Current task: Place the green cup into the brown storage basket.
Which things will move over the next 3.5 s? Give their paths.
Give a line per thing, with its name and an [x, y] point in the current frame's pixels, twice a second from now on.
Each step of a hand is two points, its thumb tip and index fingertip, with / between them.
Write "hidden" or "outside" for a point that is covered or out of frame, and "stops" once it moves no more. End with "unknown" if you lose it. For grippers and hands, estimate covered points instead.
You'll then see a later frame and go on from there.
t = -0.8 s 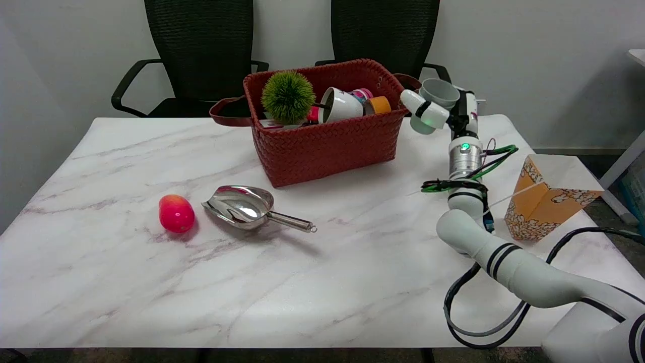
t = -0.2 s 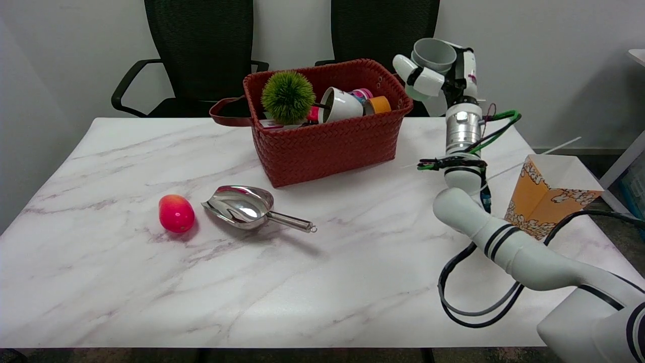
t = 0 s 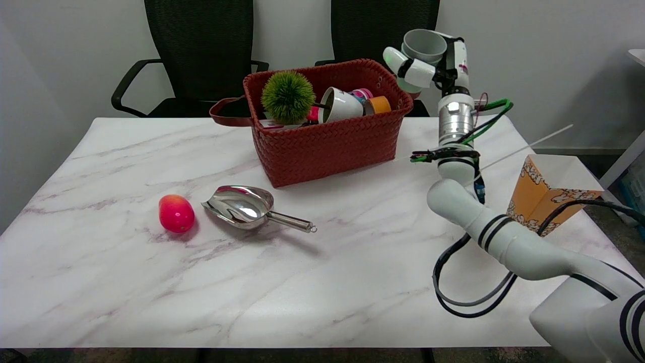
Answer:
pale green cup: [417, 59] [385, 57] [357, 78] [361, 93] [365, 103] [369, 110] stops
five-fingered robot hand: [388, 53]/[414, 38] [351, 61]/[379, 33] [326, 89]/[349, 54] [331, 105]/[354, 65] [336, 111]/[367, 55] [341, 111]/[385, 31] [365, 93]/[437, 12] [399, 93]/[484, 26]

